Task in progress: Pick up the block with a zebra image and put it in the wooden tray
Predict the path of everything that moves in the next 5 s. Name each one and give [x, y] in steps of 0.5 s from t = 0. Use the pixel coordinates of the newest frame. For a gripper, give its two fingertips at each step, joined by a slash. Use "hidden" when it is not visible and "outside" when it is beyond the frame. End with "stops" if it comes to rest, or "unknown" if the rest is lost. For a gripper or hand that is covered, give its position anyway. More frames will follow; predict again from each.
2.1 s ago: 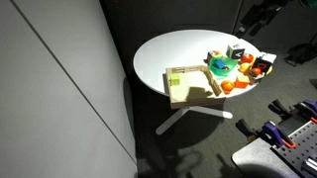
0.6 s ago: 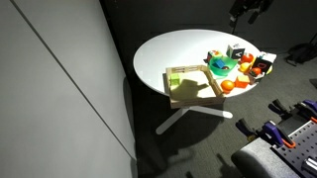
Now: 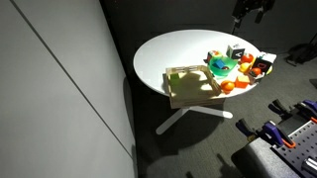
gripper: [257, 23]/[238, 28] [256, 23]/[238, 28] [252, 26]/[235, 29] [251, 24]/[234, 28] [251, 25]/[234, 29] [250, 28]/[233, 31] [247, 32]/[232, 35] [245, 35]/[230, 38] [243, 40]/[229, 44] stops

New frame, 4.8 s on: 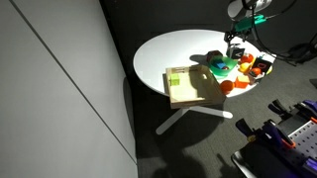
black and white zebra block: [236, 51] [237, 51] [238, 51] [239, 50] [239, 46] [233, 42] [224, 44] [217, 49] [210, 54] [203, 59] [199, 64]
gripper: [243, 41]/[229, 46] [244, 43]/[230, 47] [242, 44]/[232, 47] [239, 44]/[236, 45] [239, 41]/[238, 41] [233, 35]/[232, 35] [224, 37]/[223, 38] [217, 43]/[216, 44] [211, 48]/[210, 48] [203, 52]/[202, 52] [198, 54]/[197, 54]

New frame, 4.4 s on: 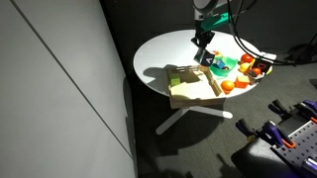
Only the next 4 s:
black and white zebra block: [204, 57] [200, 63] [196, 69] [192, 74] [189, 74] stops
gripper: [204, 51]/[203, 51] [199, 54]/[198, 54] [197, 54]/[193, 56] [202, 49]/[191, 54] [207, 45]/[193, 50] [207, 40]/[193, 44] [212, 35]/[198, 39] [223, 33]/[209, 38] [234, 32]/[219, 37]

